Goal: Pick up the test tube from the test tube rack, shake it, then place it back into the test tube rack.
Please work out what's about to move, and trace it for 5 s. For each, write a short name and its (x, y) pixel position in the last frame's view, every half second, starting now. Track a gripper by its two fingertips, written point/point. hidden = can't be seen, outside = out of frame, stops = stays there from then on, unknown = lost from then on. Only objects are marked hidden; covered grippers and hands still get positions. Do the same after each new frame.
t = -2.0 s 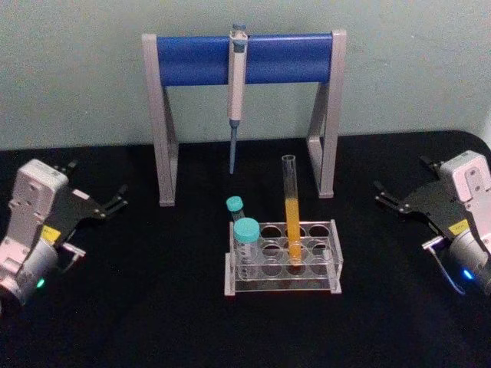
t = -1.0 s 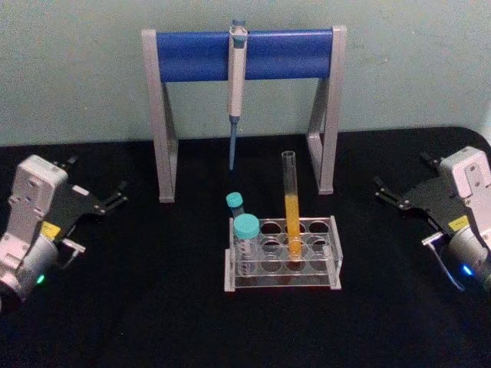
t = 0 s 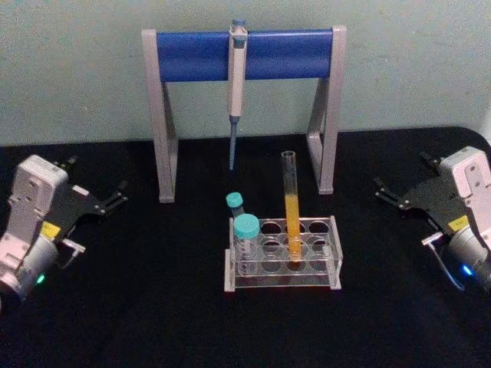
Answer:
robot's right gripper: (369, 183)/(412, 158) (369, 183)/(412, 158) (369, 183)/(412, 158) (368, 193)/(411, 167) (350, 217)/(391, 190) (310, 223)/(346, 194) (284, 213)/(318, 187) (263, 218)/(295, 192) (256, 217)/(289, 189) (257, 216)/(289, 189) (264, 209)/(282, 194)

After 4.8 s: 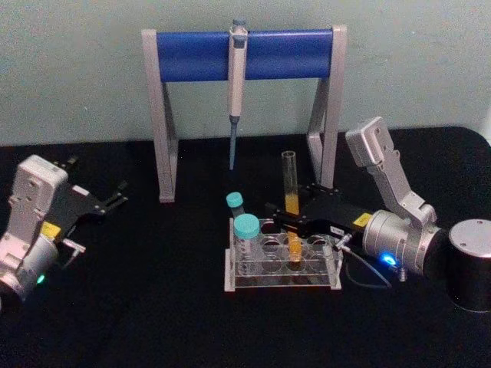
glass test tube with orange liquid: (292, 208) (290, 206) (289, 206) (292, 206) (297, 199) (302, 174) (305, 155) (308, 154) (322, 163) (300, 178) (307, 152)
robot's right gripper: (260, 212)/(285, 192) (269, 206)/(278, 198) (270, 205)/(278, 199) (271, 205)/(279, 198) (278, 197)/(286, 190) (286, 167)/(295, 160) (281, 149)/(291, 141) (284, 149)/(293, 141) (307, 163)/(316, 156) (272, 179)/(280, 171) (287, 149)/(296, 142)

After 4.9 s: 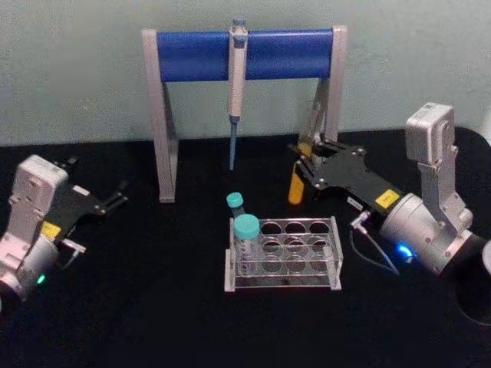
glass test tube with orange liquid: (305, 151) (315, 155) (320, 158) (302, 160) (285, 161) (303, 151) (306, 151) (313, 156) (318, 176) (283, 166) (290, 160)
robot's right gripper: (283, 151)/(292, 144) (291, 149)/(300, 142) (305, 162)/(315, 155) (284, 187)/(292, 179) (263, 161)/(272, 153) (283, 146)/(293, 139) (283, 147)/(293, 140) (296, 149)/(305, 142) (298, 175)/(307, 168) (262, 167)/(270, 160) (277, 150)/(287, 143)

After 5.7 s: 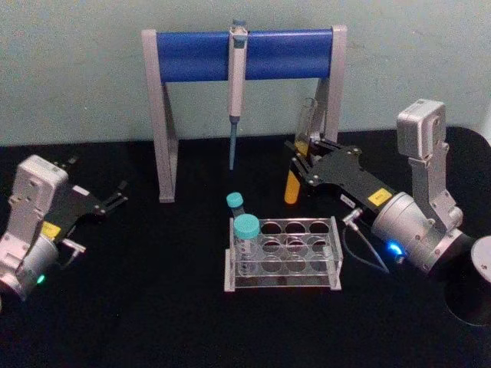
glass test tube with orange liquid: (300, 150) (301, 151) (303, 152) (307, 170) (306, 181) (304, 184) (302, 187) (301, 192) (301, 197) (300, 202) (297, 206)
robot's right gripper: (280, 149)/(289, 143) (280, 150)/(289, 144) (281, 151)/(290, 144) (287, 165)/(296, 158) (286, 179)/(294, 171) (282, 179)/(290, 172) (282, 181)/(290, 173) (282, 189)/(290, 182) (281, 196)/(289, 189) (281, 201)/(289, 194) (279, 205)/(287, 199)

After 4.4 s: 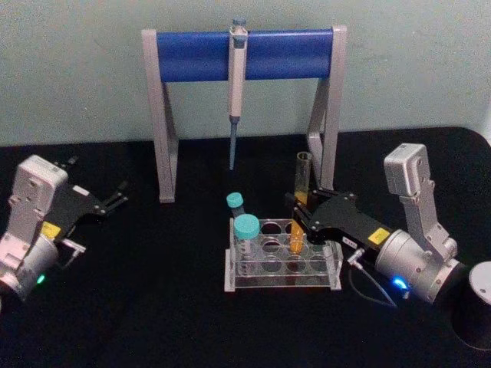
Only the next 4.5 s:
glass test tube with orange liquid: (300, 202) (298, 205) (296, 209) stops
robot's right gripper: (281, 200)/(289, 194) (280, 205)/(288, 198) (277, 208)/(285, 201) (277, 208)/(286, 201) (267, 214)/(293, 194) (264, 218)/(298, 191) (309, 212)/(348, 187) (352, 215)/(397, 200) (344, 235)/(386, 220) (345, 234)/(387, 219)

